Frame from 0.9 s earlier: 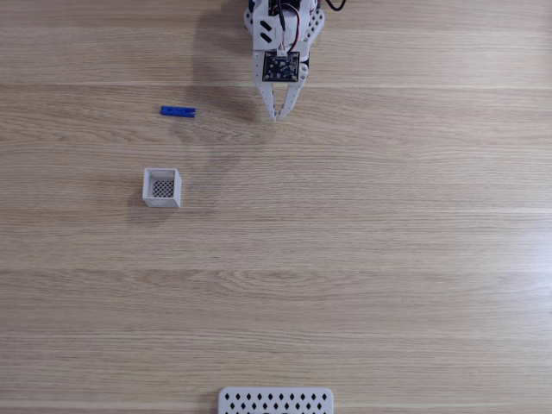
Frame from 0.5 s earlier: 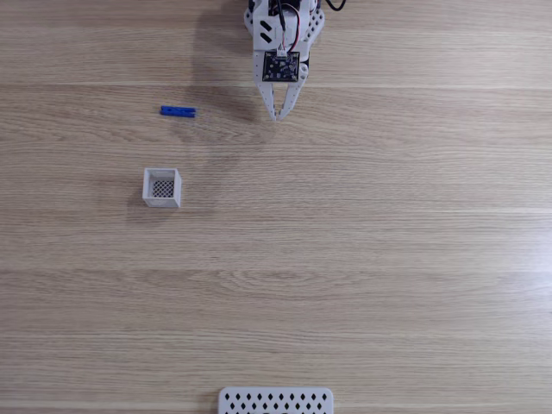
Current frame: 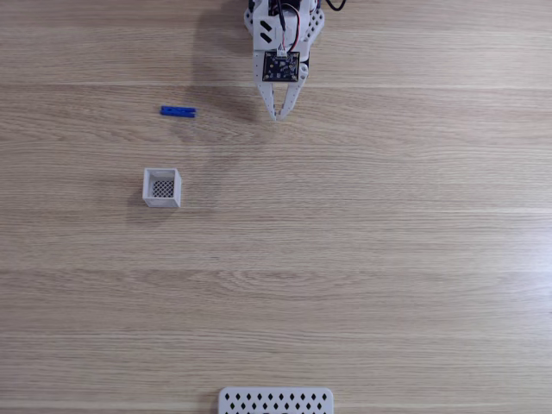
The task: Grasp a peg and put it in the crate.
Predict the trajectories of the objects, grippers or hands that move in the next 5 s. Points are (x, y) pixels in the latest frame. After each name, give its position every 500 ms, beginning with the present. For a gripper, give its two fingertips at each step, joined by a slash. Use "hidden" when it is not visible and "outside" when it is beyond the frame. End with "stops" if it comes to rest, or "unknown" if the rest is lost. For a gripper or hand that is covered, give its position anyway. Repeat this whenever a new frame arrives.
gripper: (276, 119)/(276, 119) (276, 119)/(276, 119) (276, 119)/(276, 119) (276, 119)/(276, 119) (249, 103)/(249, 103) (166, 121)/(166, 121) (171, 104)/(170, 113) (179, 104)/(177, 115) (179, 101)/(176, 113) (185, 100)/(183, 118) (184, 100)/(184, 105)

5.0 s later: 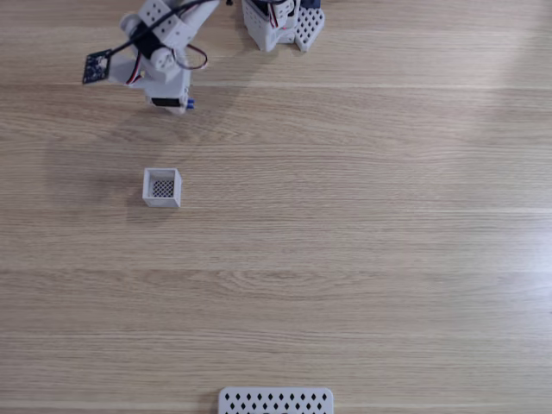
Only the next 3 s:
blue clothes peg: (176, 103) (119, 163) (150, 177) (153, 179) (156, 182) (157, 188) (157, 193)
gripper: (184, 100)/(184, 105) (119, 162)/(124, 165) (147, 179)/(152, 182) (151, 178)/(156, 181) (153, 182)/(163, 188) (152, 178)/(153, 178) (187, 152)/(187, 152)

